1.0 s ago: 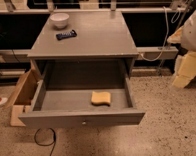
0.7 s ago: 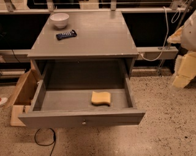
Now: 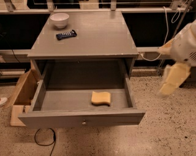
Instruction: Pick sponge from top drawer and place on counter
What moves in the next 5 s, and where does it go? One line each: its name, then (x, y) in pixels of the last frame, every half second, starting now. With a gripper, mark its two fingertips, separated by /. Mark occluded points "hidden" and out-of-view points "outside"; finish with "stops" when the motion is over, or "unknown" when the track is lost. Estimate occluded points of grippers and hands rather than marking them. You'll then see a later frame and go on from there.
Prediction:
yellow sponge: (101, 98) (101, 98) (101, 98) (101, 98) (101, 98) (101, 98) (101, 98) (101, 98) (101, 97) (102, 93) (113, 83)
robot gripper: (160, 95)/(157, 50) (126, 105)/(130, 71) (117, 103)/(124, 71) (112, 100)/(120, 70) (105, 95)/(113, 67) (102, 99)/(109, 75) (100, 103)/(105, 82) (98, 105)/(102, 88) (98, 103)/(101, 91) (98, 99)/(101, 87) (108, 88)/(111, 76)

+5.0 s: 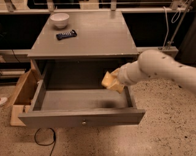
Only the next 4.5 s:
yellow sponge: (113, 83) (125, 71) (122, 63) (116, 46) (111, 34) (108, 28) (106, 28) (104, 31) (102, 39) (102, 39)
robot gripper: (108, 88)/(111, 76) (119, 77)/(122, 63) (116, 68)/(120, 54) (110, 50)/(114, 38) (105, 38)/(109, 27) (102, 31)/(105, 22) (100, 31)/(104, 23) (98, 33)/(104, 22) (93, 36)/(108, 18) (97, 32)/(113, 15)

